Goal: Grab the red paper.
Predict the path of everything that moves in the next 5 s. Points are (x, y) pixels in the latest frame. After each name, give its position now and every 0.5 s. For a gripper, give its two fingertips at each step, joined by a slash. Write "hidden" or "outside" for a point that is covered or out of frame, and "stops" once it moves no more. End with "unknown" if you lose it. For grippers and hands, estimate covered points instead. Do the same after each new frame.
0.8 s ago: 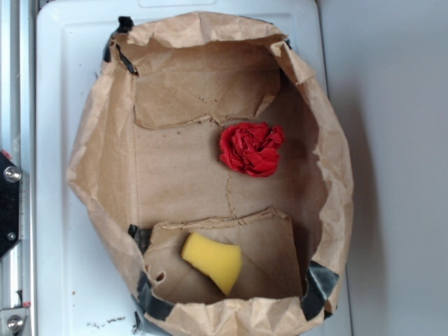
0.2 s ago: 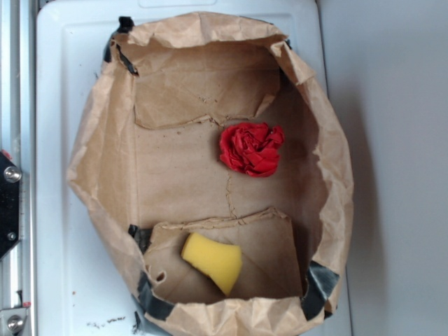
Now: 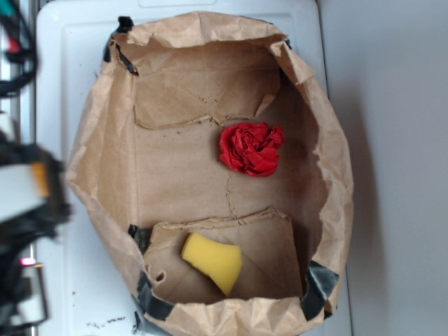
crumpled red paper: (251, 148) (251, 148) (251, 148) hidden hidden (251, 148) (251, 148) hidden hidden hidden (256, 160)
black robot gripper: outside outside (210, 112)/(210, 224) (237, 105)/(237, 217) (243, 103)/(243, 215) (260, 83)/(260, 195) (263, 84)/(263, 191) (255, 98)/(255, 192) (250, 122)/(250, 176) (249, 135)/(249, 170) (249, 139)/(249, 174)

